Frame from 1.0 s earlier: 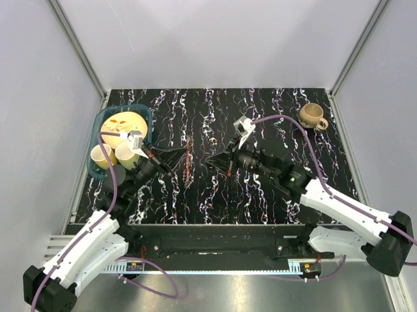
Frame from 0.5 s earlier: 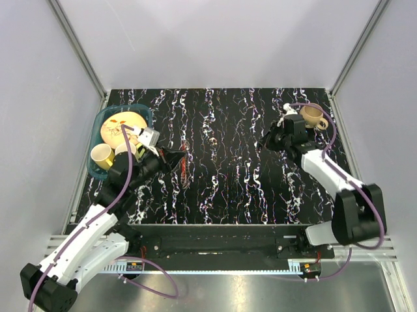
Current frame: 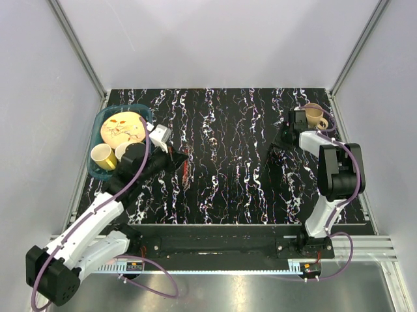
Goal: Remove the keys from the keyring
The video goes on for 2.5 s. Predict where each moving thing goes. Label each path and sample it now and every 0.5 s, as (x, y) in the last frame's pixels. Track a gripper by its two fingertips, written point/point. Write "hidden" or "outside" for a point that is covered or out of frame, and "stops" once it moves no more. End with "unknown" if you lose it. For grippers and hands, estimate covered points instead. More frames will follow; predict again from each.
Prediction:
red-handled keyring with wire loops: (185, 168) (190, 159) (186, 162) stops
robot's left gripper: (188, 155)/(188, 155) (195, 145)/(195, 145) (193, 148)/(193, 148) (187, 148)/(205, 150) (184, 130)/(200, 138) (180, 144)/(194, 154)
robot's right gripper: (272, 144)/(274, 145) (266, 133)/(283, 142) (255, 140)/(271, 145) (258, 145)/(275, 150) (264, 139)/(281, 142) (267, 143)/(284, 144)

